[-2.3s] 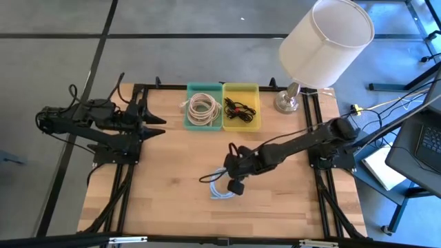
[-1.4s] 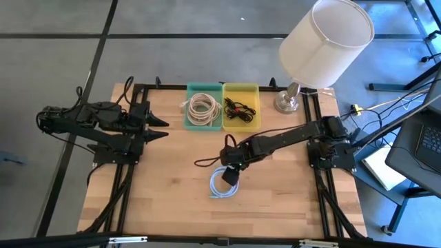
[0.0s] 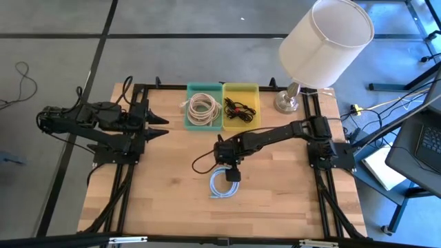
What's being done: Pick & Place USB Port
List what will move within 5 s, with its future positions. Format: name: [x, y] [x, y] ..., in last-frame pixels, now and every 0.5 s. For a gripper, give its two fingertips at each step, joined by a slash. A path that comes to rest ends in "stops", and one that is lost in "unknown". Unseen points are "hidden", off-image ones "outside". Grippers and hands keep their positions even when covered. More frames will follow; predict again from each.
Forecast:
light blue coiled cable: [224, 183] [225, 181] [230, 173] [222, 130] [215, 126] [214, 125] [214, 124] [212, 123] [212, 113] [208, 99] [204, 100]
robot's left gripper: [170, 123]/[170, 132] [169, 121]/[169, 129] [169, 120]/[169, 128] [184, 129]/[182, 137] [200, 121]/[197, 129] [206, 124]/[202, 130] [205, 126]/[201, 131] [202, 131]/[201, 132] [203, 121]/[203, 121] [206, 104]/[206, 105] [199, 108]/[199, 109]
robot's right gripper: [227, 174]/[227, 162] [228, 174]/[228, 166] [230, 160]/[231, 159] [232, 116]/[233, 114] [223, 109]/[224, 107] [222, 109]/[222, 107] [221, 105]/[221, 103] [217, 105]/[219, 101] [237, 99]/[246, 84] [249, 99]/[265, 84] [253, 109]/[267, 92]

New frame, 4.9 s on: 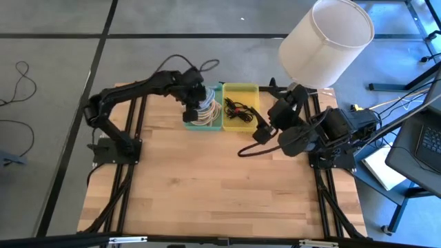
robot's left gripper: [200, 107]/[200, 107] [200, 113]/[200, 114] [203, 110]/[203, 113] [199, 105]/[198, 113] [183, 87]/[183, 97] [157, 117]/[157, 117] [130, 125]/[130, 125] [126, 140]/[126, 141] [161, 167]/[157, 170] [162, 151]/[157, 154] [159, 145]/[156, 149]
robot's right gripper: [252, 107]/[267, 90] [253, 117]/[266, 101] [254, 120]/[266, 104] [254, 121]/[267, 105] [266, 126]/[275, 110] [285, 134]/[285, 133] [291, 149]/[291, 147] [286, 158]/[286, 157] [252, 180]/[251, 179] [257, 158]/[256, 157] [278, 156]/[277, 155]

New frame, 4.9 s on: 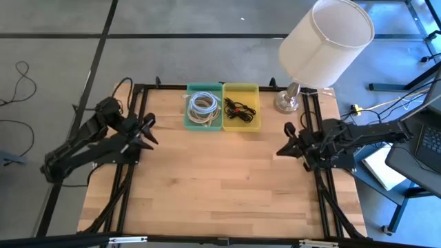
robot's left gripper: [157, 144]/[153, 149] [167, 140]/[164, 145] [174, 153]/[171, 158] [171, 163]/[167, 167] [171, 163]/[167, 167] [167, 156]/[164, 161] [169, 152]/[166, 157] stops
robot's right gripper: [277, 155]/[277, 155] [277, 155]/[277, 155] [275, 160]/[275, 159] [274, 163]/[274, 162] [280, 174]/[279, 173] [282, 158]/[281, 157] [280, 153]/[280, 152] stops

